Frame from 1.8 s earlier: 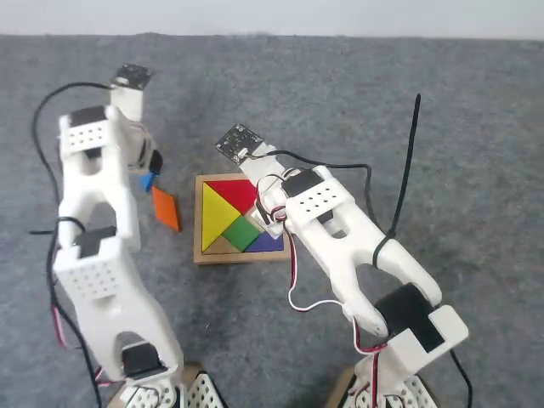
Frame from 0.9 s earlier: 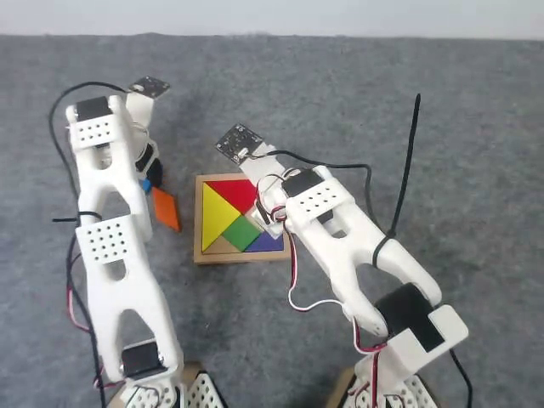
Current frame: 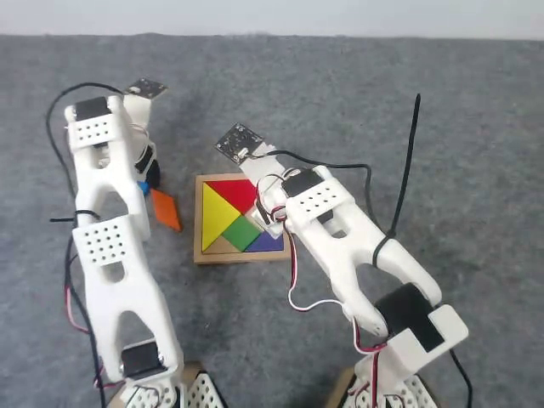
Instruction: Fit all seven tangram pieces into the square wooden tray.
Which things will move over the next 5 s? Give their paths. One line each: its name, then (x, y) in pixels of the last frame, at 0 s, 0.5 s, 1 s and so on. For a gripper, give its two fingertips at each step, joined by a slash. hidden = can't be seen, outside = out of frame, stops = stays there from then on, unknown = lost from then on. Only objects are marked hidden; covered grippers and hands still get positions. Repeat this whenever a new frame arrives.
small blue triangle: (142, 184) (137, 179) (148, 184) (221, 200) (253, 210) (255, 212) (258, 213) (259, 214) (261, 214) stops
left gripper: (133, 179)/(153, 187) (128, 178)/(147, 178) (139, 185)/(159, 180) (212, 201)/(231, 196) (245, 211)/(264, 207) (247, 212)/(266, 209) (249, 214)/(268, 211) (250, 214)/(269, 212) (251, 213)/(270, 213) (252, 212)/(271, 214) (195, 198)/(218, 189)
right gripper: (275, 216)/(283, 210) (275, 216)/(283, 210) (298, 203)/(306, 198) (377, 181)/(387, 179) (378, 183)/(388, 182) (373, 184)/(383, 183) (368, 185)/(378, 183) (366, 185)/(376, 184) (366, 185)/(376, 184) (366, 185)/(376, 184) (334, 200)/(342, 196)

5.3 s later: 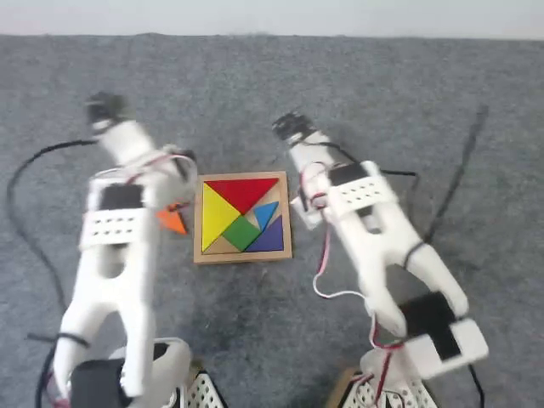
small blue triangle: (265, 213) (263, 215) (257, 215) stops
left gripper: (162, 190)/(186, 174) (146, 188)/(168, 170) (136, 186)/(157, 167) (136, 186)/(157, 167) (141, 196)/(163, 180) (144, 209)/(170, 195) (149, 219)/(178, 208) (158, 219)/(186, 214) (155, 215)/(181, 212) (156, 211)/(187, 216) (151, 210)/(171, 213)
right gripper: (314, 208)/(322, 203) (285, 213)/(293, 207) (262, 217)/(270, 211) (262, 217)/(270, 211) (282, 208)/(290, 202) (293, 205)/(301, 199) (299, 204)/(307, 199) stops

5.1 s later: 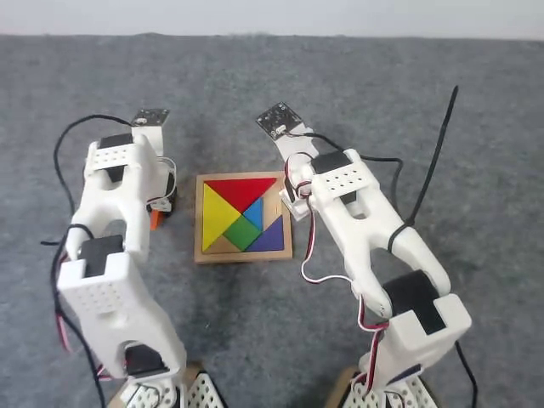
orange parallelogram: (157, 212) (159, 201) (252, 196) (275, 211) (278, 209) (280, 206) stops
left gripper: (150, 210)/(168, 212) (150, 200)/(169, 202) (243, 196)/(262, 196) (267, 211)/(286, 209) (269, 208)/(290, 207) (269, 204)/(292, 204) (254, 198)/(279, 195) (224, 189)/(248, 183) (169, 182)/(193, 172) (166, 177)/(189, 168) (163, 172)/(185, 165)
right gripper: (299, 204)/(307, 199) (302, 201)/(309, 196) (366, 181)/(376, 179) (369, 182)/(378, 181) (363, 184)/(372, 182) (363, 184)/(372, 182) (363, 184)/(372, 182) (349, 189)/(358, 186) (291, 210)/(299, 204) (291, 207)/(299, 202) (290, 205)/(298, 199)

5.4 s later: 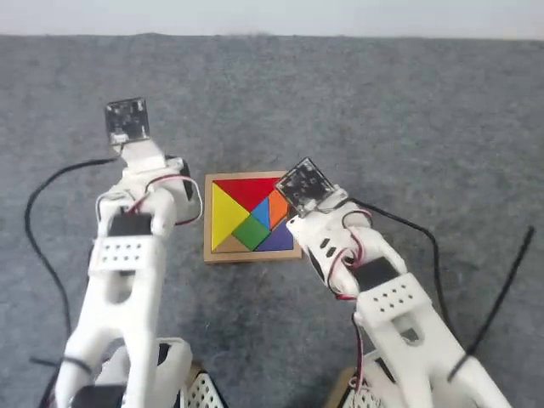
left gripper: (160, 168)/(182, 162) (147, 179)/(162, 171) (154, 206)/(166, 199) (160, 239)/(171, 237) (162, 247)/(172, 246) stops
right gripper: (290, 202)/(298, 197) (316, 184)/(324, 180) (334, 207)/(342, 202) (339, 246)/(347, 241) (346, 260)/(354, 255) (348, 261)/(356, 257) (350, 271)/(358, 266) (352, 281)/(360, 277) stops

